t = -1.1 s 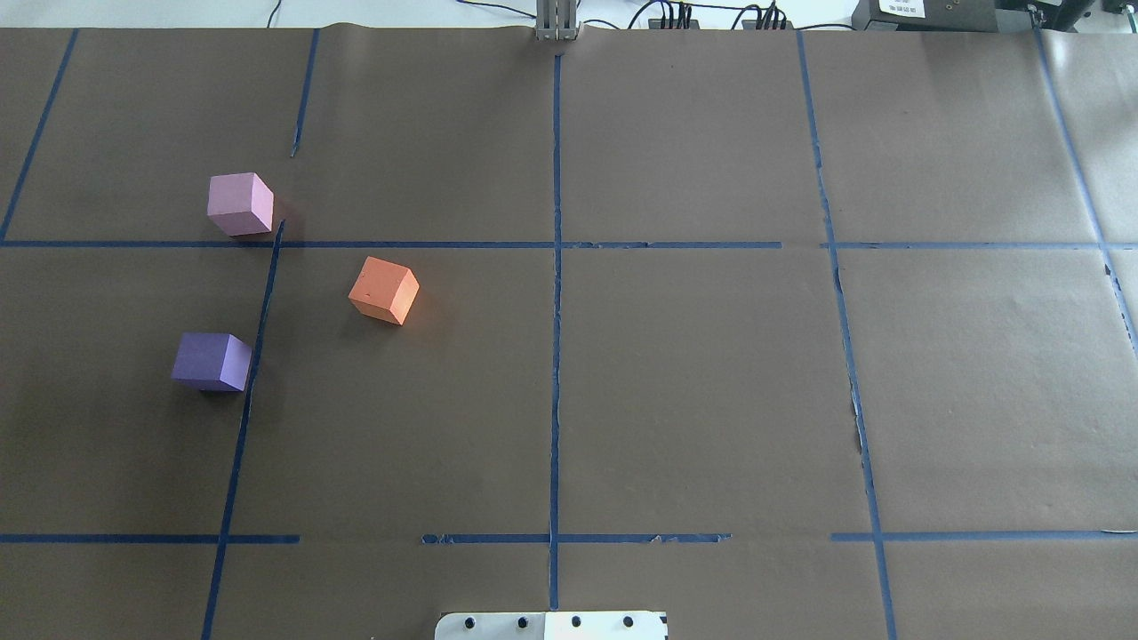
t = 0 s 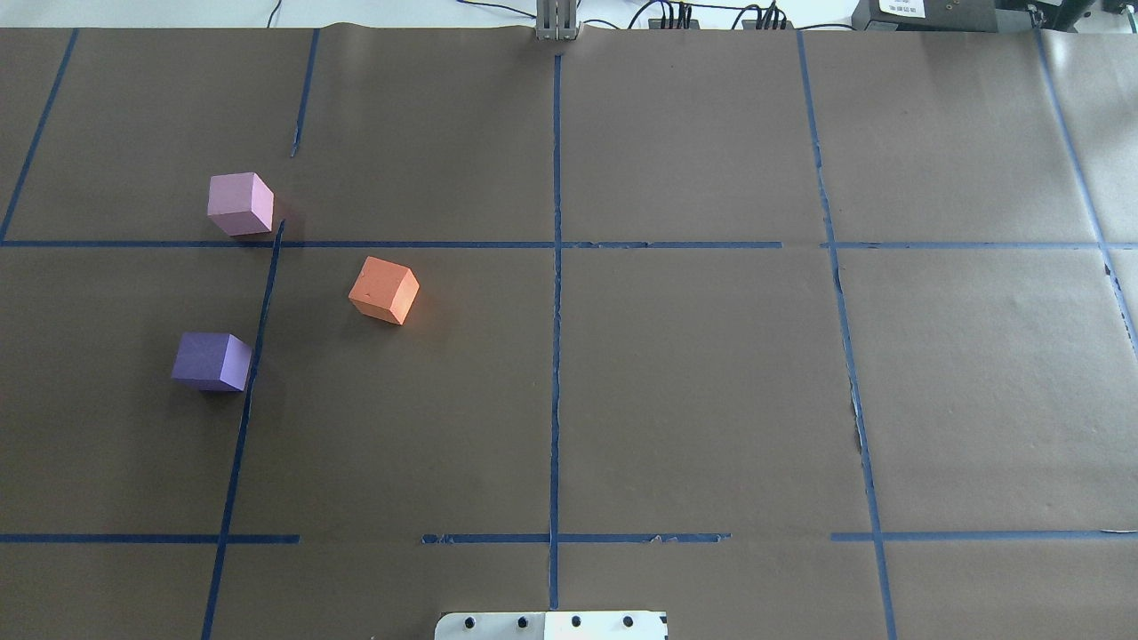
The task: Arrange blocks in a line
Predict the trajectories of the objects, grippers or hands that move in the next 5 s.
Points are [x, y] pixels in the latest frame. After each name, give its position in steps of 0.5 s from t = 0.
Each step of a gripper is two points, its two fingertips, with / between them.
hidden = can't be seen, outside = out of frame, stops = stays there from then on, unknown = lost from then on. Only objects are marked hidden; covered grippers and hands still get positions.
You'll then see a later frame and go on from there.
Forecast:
orange block: [384, 290] [384, 290] [384, 290] [384, 290] [381, 289] [363, 282] [338, 277] [295, 275] [252, 273] [229, 272] [229, 272]
robot's left gripper: outside [108, 162]/[161, 180] [303, 205]/[363, 216] [355, 248]/[415, 259] [361, 281]/[418, 293] [368, 291]/[416, 301] [318, 271]/[353, 275] [228, 261]/[263, 263] [215, 269]/[257, 269] [184, 242]/[248, 242] [14, 180]/[85, 196]

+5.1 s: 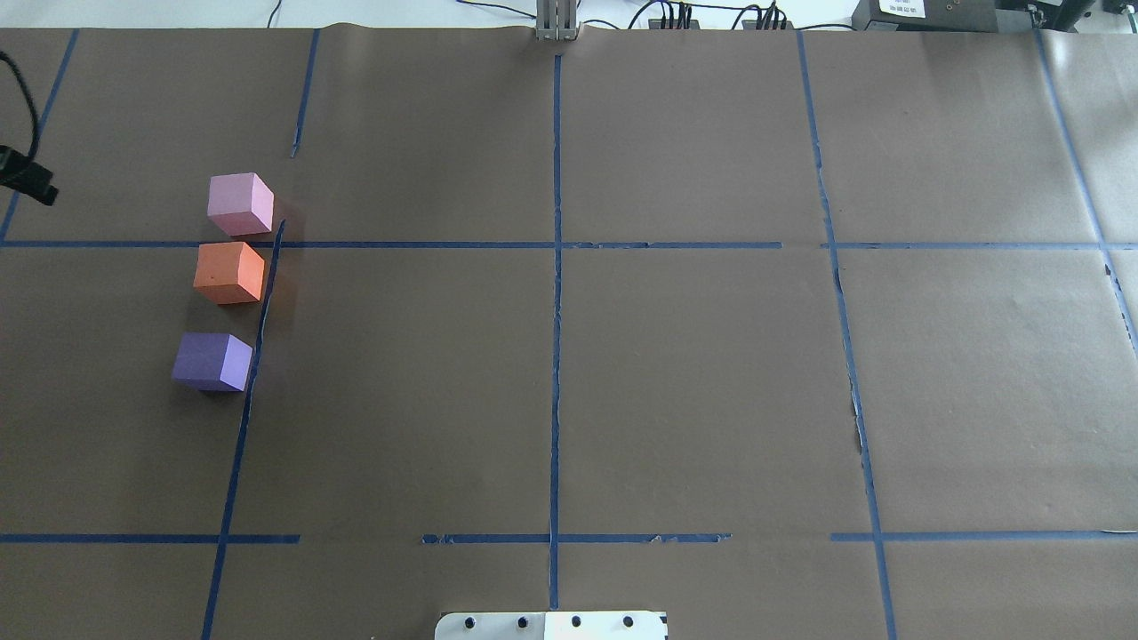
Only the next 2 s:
robot's left gripper: outside/[44, 197] outside stops

